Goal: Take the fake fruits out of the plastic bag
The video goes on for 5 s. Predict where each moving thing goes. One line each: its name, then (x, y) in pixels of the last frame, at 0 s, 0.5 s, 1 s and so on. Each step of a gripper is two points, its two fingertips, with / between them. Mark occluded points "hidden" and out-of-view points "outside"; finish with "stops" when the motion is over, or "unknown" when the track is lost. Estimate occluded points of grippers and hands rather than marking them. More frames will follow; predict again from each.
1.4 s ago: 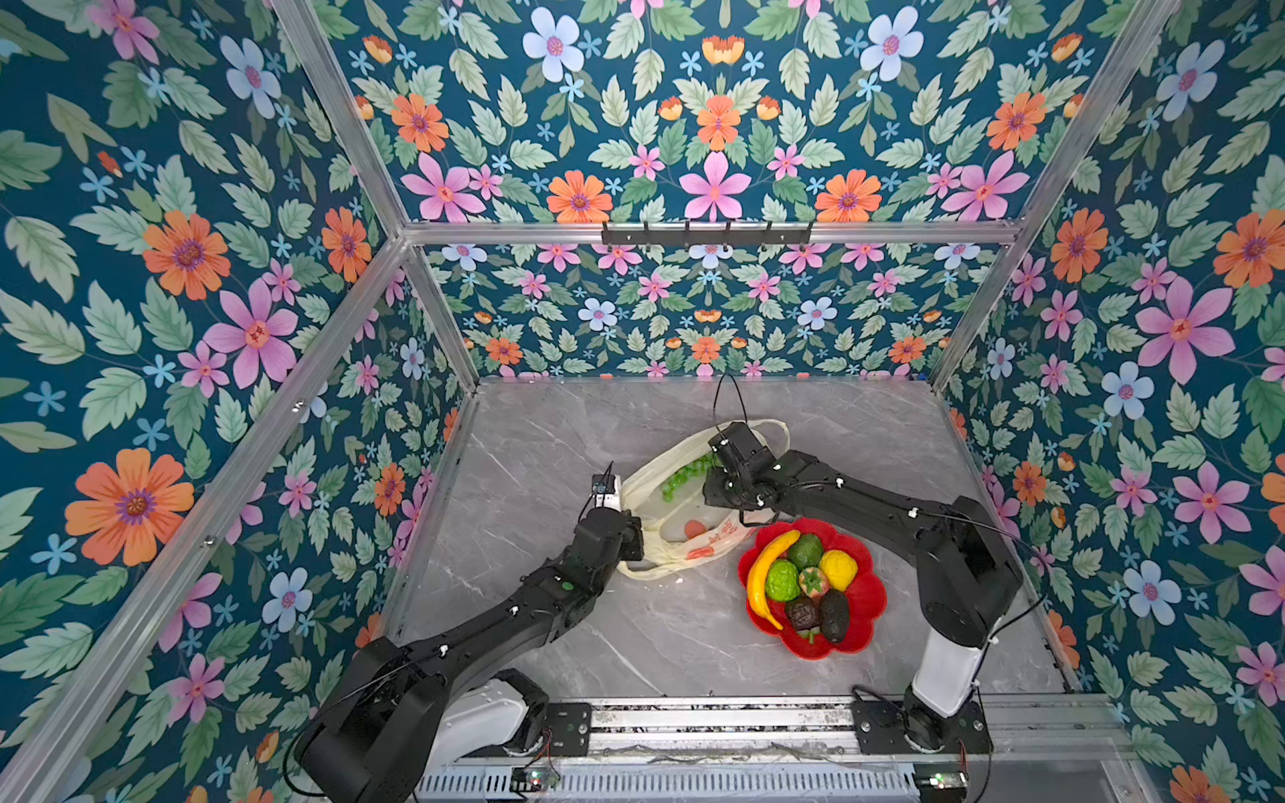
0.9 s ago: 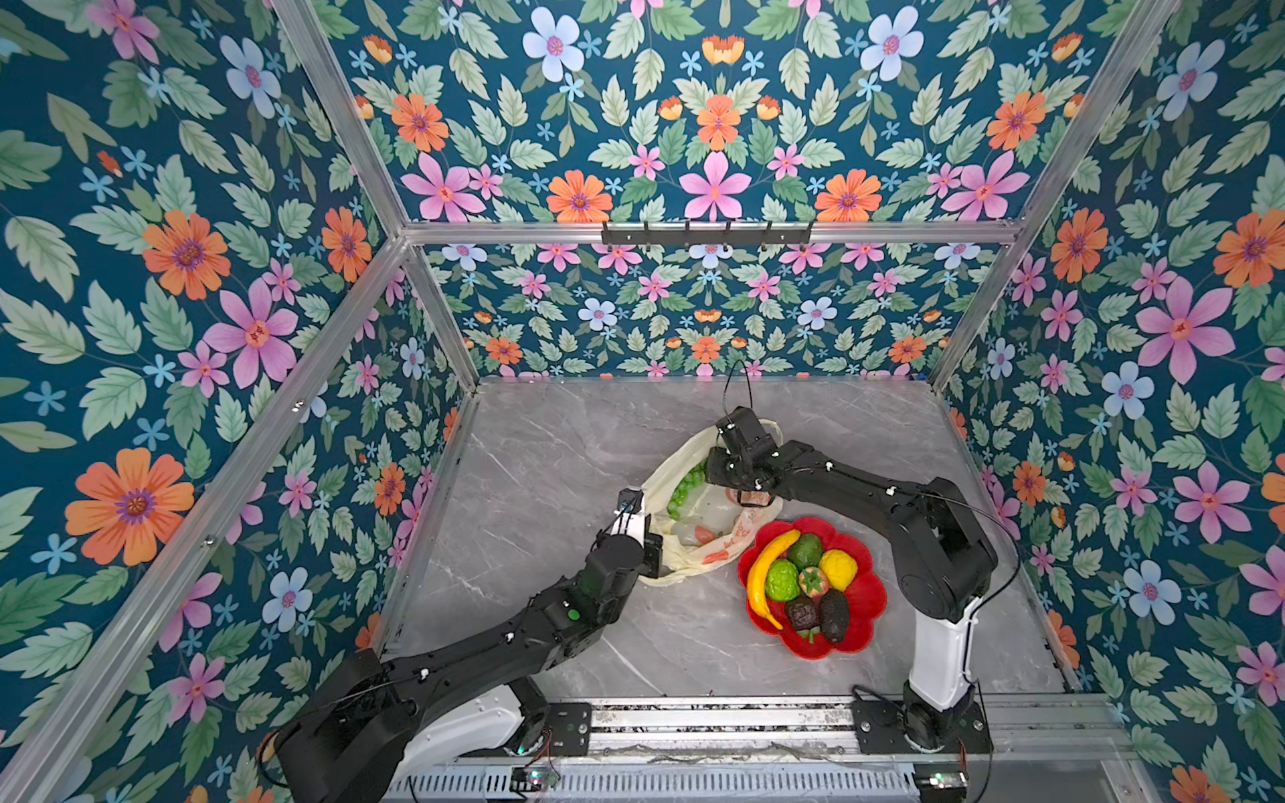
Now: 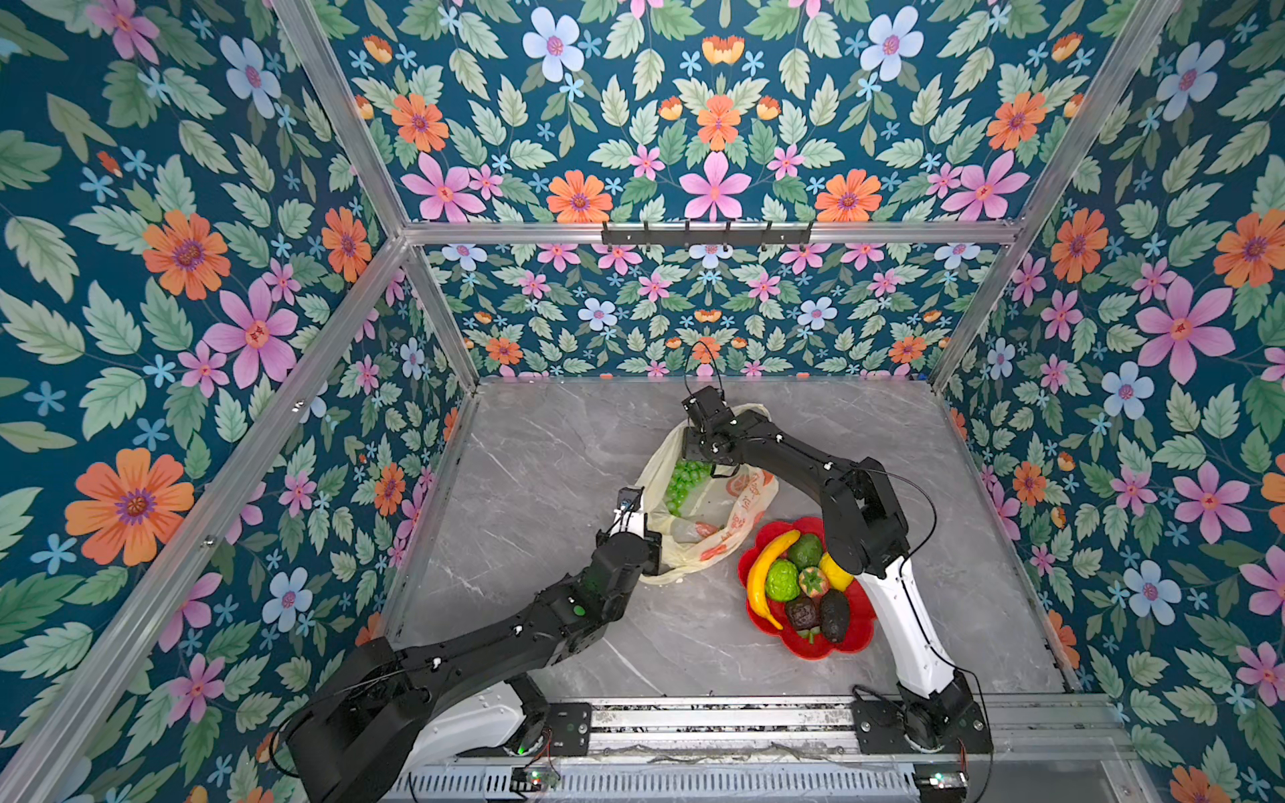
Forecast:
robot's left gripper: (645, 517)/(645, 517) (631, 512)/(631, 512) stops
robot's right gripper: (689, 447)/(718, 449) (711, 465)/(736, 469) (722, 479)/(738, 482) (724, 478)/(741, 479) (695, 463)/(714, 460) (691, 467)/(713, 460) (699, 466)/(719, 460) (708, 465)/(720, 461) (716, 463)/(721, 461) (721, 461)/(722, 460) (705, 444)/(706, 444)

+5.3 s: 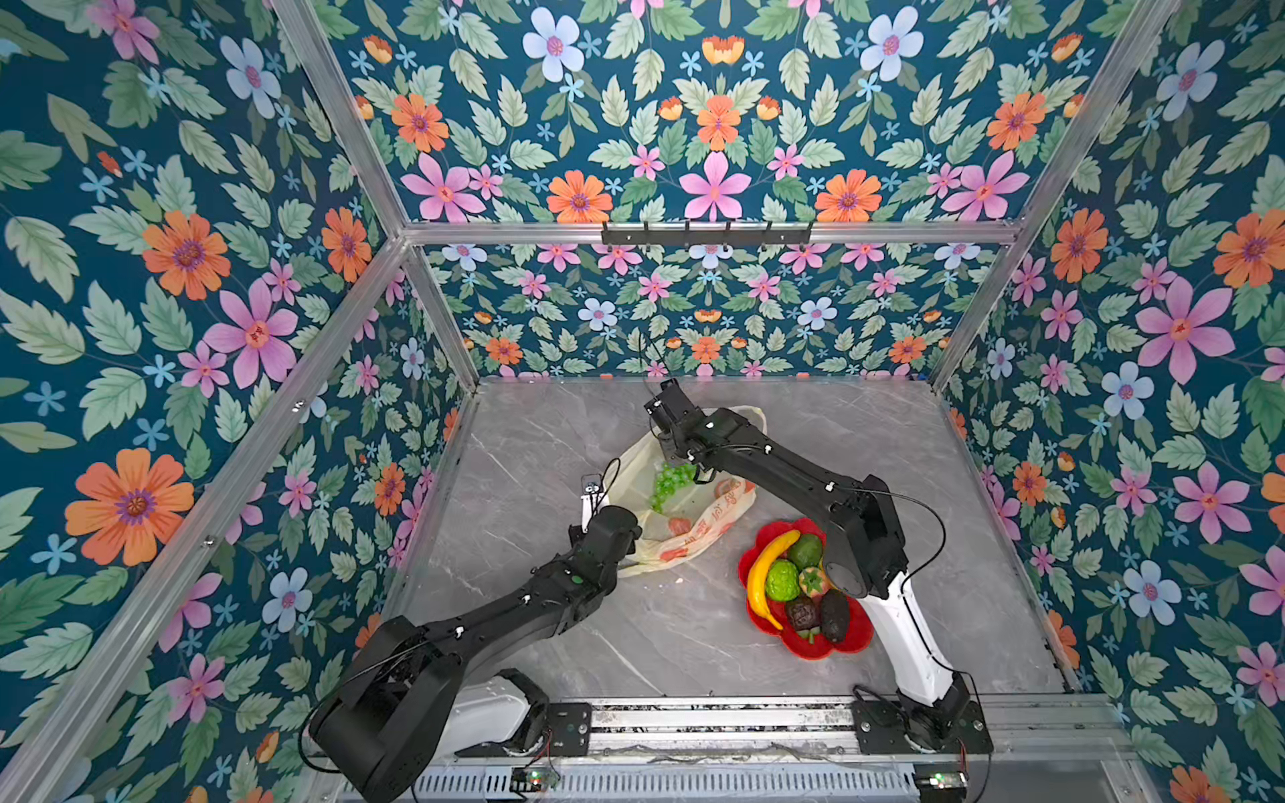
green grape bunch: (675, 480) (692, 478) (710, 476) (742, 489) (785, 510) (828, 531) (850, 554) (859, 576) (864, 592) (857, 578) (831, 568)
robot's right gripper: (686, 438)/(687, 437) (688, 445)/(689, 445) (708, 435)/(709, 434) (743, 428)/(745, 427) (794, 446)/(795, 445) (842, 487)/(844, 487) (875, 531)/(876, 531) (885, 560)/(886, 560) (876, 565)/(878, 566) (858, 535)/(860, 535) (819, 521)/(820, 521)

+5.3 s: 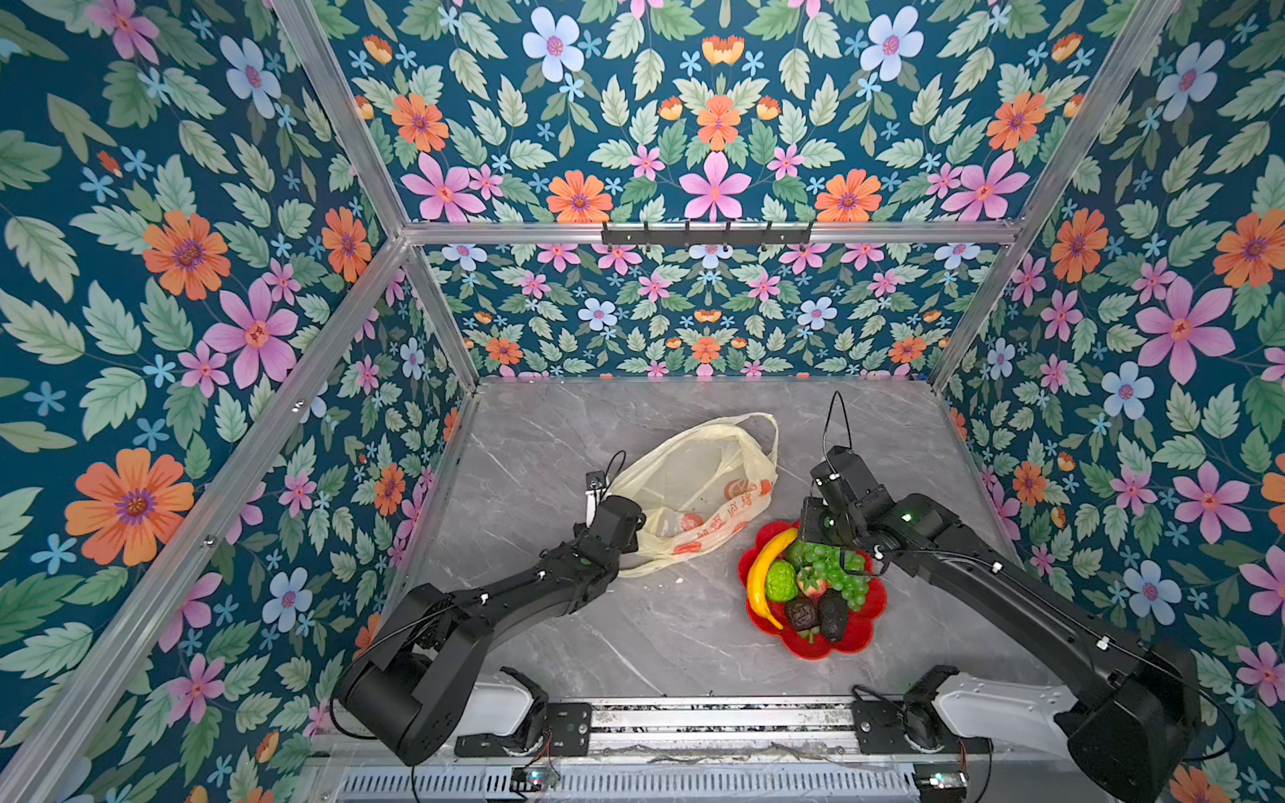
cream plastic bag: (689, 494) (690, 494) (705, 487) (741, 457) (754, 434) (757, 422) stops
green grape bunch: (827, 568) (827, 568) (829, 568) (831, 565) (831, 564) (831, 564) (830, 564) (825, 563) (803, 556) (771, 540) (741, 526)
red scalloped fruit bowl: (811, 586) (811, 586) (811, 586) (811, 586) (811, 586) (811, 586) (811, 586) (808, 586) (789, 578) (759, 562) (728, 548)
robot's left gripper: (610, 517)/(610, 517) (611, 516)/(611, 516) (617, 512)/(617, 512) (663, 447)/(663, 447) (679, 408)/(679, 408) (665, 392)/(699, 400) (633, 420)/(680, 422) (599, 466)/(646, 458) (578, 479)/(625, 465) (564, 485)/(612, 470) (554, 491)/(603, 476)
robot's right gripper: (806, 520)/(807, 520) (793, 519)/(819, 521) (794, 517)/(842, 522) (849, 519)/(894, 543) (870, 541)/(908, 578) (874, 554)/(910, 597) (869, 571)/(892, 618) (854, 566)/(866, 614) (828, 551)/(841, 597) (798, 528)/(813, 572) (759, 502)/(774, 543)

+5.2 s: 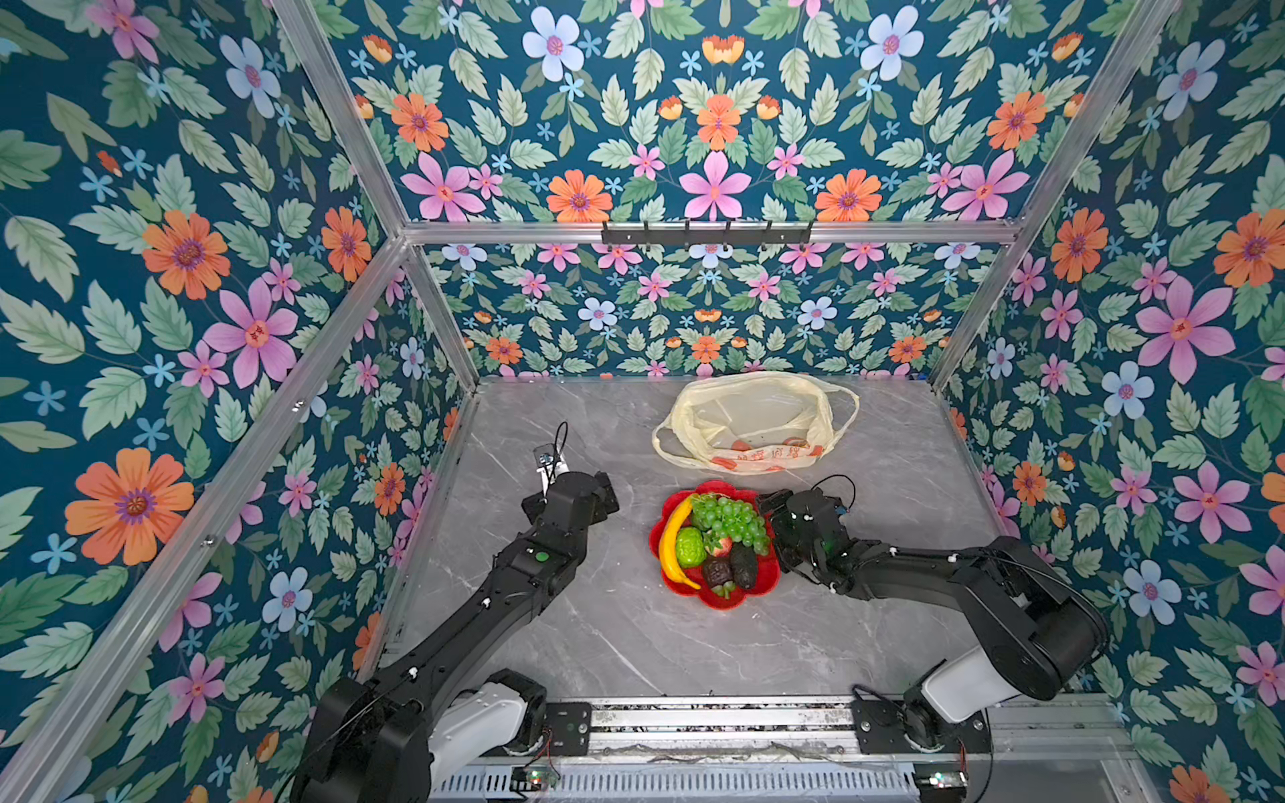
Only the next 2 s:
robot's left gripper: (551, 492)/(600, 476) (535, 486)/(585, 470) (490, 506)/(538, 486) (490, 498)/(539, 484) (496, 493)/(544, 482)
robot's right gripper: (757, 500)/(772, 540) (798, 487)/(820, 527) (843, 486)/(892, 499) (856, 496)/(904, 502) (853, 493)/(900, 497)

